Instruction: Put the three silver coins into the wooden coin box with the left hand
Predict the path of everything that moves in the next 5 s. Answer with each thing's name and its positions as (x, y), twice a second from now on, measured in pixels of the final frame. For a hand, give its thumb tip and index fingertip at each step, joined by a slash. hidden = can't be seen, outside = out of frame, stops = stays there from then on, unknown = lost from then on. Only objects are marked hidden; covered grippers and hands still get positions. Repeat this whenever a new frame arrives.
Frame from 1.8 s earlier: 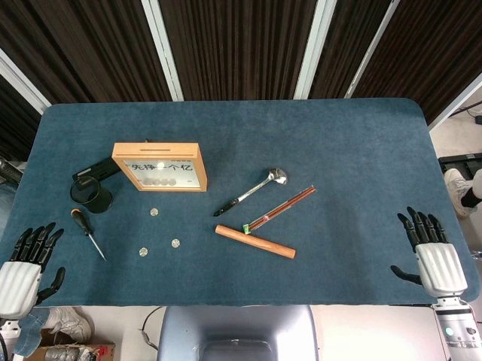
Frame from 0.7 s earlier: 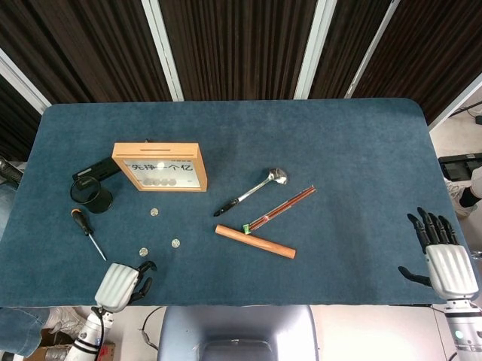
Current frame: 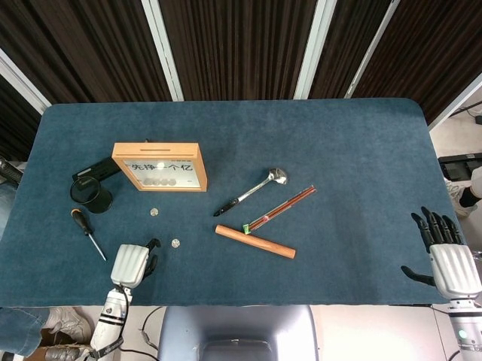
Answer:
silver coin: hidden hidden (143, 252) (143, 252) (143, 252) (142, 252) (142, 251) (142, 250) (143, 248) (142, 243) (136, 192)
left hand: (156, 256)/(160, 246) (150, 257)/(153, 248) (145, 259)/(147, 249) (144, 258)/(145, 250) (143, 257)/(145, 250) (141, 256)/(143, 249) (141, 254)/(142, 247) (142, 252)/(142, 246) (143, 250)/(143, 245) (143, 245)/(143, 241) (136, 194)/(136, 189)

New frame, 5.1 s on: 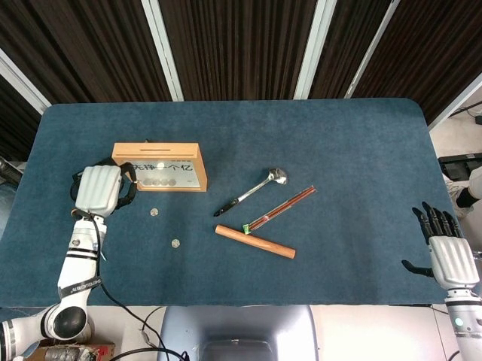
silver coin: (135, 181) (159, 155) (155, 144) (154, 146) (154, 148) (155, 165) (156, 181) stops
left hand: (135, 183)/(135, 179) (159, 157)/(159, 153) (156, 146)/(155, 141) (155, 147)/(154, 143) (154, 149)/(154, 145) (155, 150)/(156, 143) (156, 162)/(158, 151) (154, 221)/(158, 208) (164, 261)/(169, 248) (171, 253)/(176, 241) (172, 251)/(176, 240)
right hand: (402, 261)/(413, 208) (404, 259)/(416, 207) (410, 259)/(423, 205) (410, 259)/(423, 205) (410, 259)/(424, 205) (410, 259)/(424, 205) (409, 260)/(422, 207) (404, 262)/(415, 210) (401, 265)/(410, 211) stops

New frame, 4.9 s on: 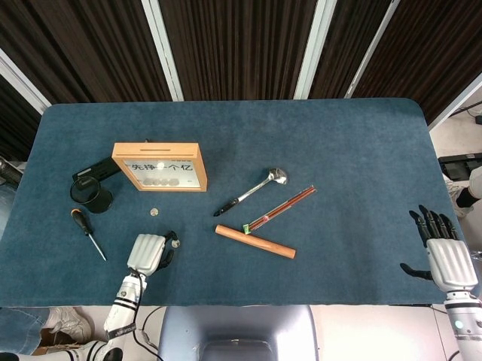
silver coin: (175, 243) (175, 243) (175, 243) (175, 243) (175, 243) (174, 245) (173, 245) (174, 244) (167, 231) (142, 188) (137, 144)
left hand: (172, 250)/(176, 240) (172, 251)/(177, 242) (173, 251)/(178, 242) (173, 251)/(178, 242) (173, 250)/(178, 242) (174, 248)/(175, 243) (173, 247)/(175, 242) (174, 245)/(174, 241) (167, 233)/(167, 229) (142, 191)/(143, 186) (137, 147)/(136, 142)

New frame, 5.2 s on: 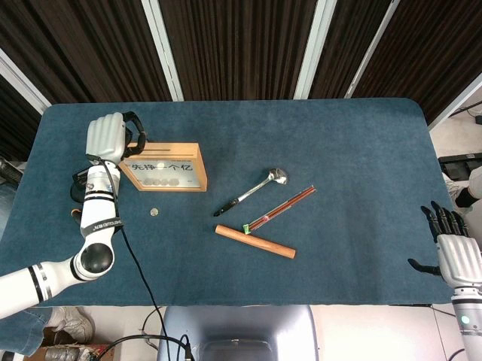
silver coin: (142, 132) (149, 144) (151, 147) (151, 149) (163, 182) stops
left hand: (143, 135)/(142, 130) (149, 146)/(148, 141) (151, 148)/(150, 144) (151, 150)/(151, 147) (154, 149)/(156, 140) (141, 207)/(143, 198) (146, 230)/(149, 216) (154, 222)/(156, 213) (151, 218)/(153, 210) stops
right hand: (408, 260)/(421, 207) (407, 260)/(420, 207) (408, 259)/(421, 206) (408, 259)/(421, 206) (407, 260)/(420, 207) (404, 262)/(415, 209) stops

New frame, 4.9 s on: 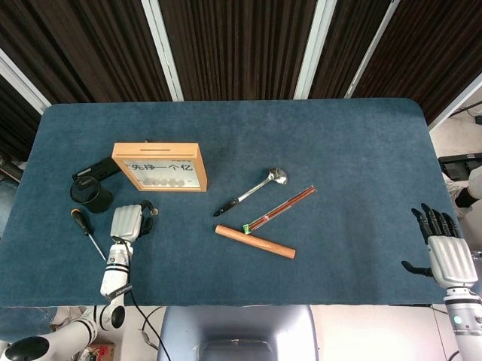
silver coin: (154, 212) (154, 212) (154, 212) (154, 213) (153, 213) (152, 211) (155, 209) (134, 180) (135, 154) (146, 143) (153, 145)
left hand: (151, 217)/(153, 211) (152, 217)/(154, 210) (153, 216)/(154, 210) (153, 215)/(155, 210) (153, 215)/(154, 211) (153, 214)/(152, 209) (155, 211)/(155, 206) (134, 183)/(134, 178) (136, 156)/(136, 152) (146, 145)/(145, 141) (153, 147)/(152, 143)

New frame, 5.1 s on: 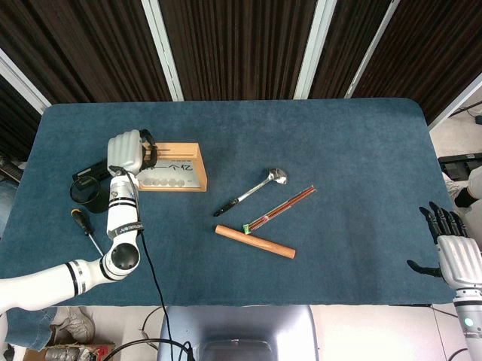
silver coin: (154, 146) (154, 147) (154, 146) (154, 146) (154, 146) (154, 146) (155, 147) (172, 180) stops
left hand: (154, 148)/(153, 144) (154, 149)/(153, 144) (154, 148)/(153, 144) (154, 148)/(153, 144) (154, 148)/(154, 144) (154, 148)/(154, 144) (156, 149)/(155, 144) (157, 150)/(158, 145) (160, 151)/(162, 133) (103, 228)/(100, 190) (68, 267)/(63, 227)
right hand: (407, 261)/(419, 208) (407, 262)/(419, 208) (407, 262)/(419, 208) (407, 262)/(419, 208) (407, 262)/(419, 208) (407, 262)/(420, 208) (408, 262)/(420, 208) (408, 262)/(420, 208) (407, 262)/(419, 209) (399, 266)/(408, 213) (391, 271)/(396, 218)

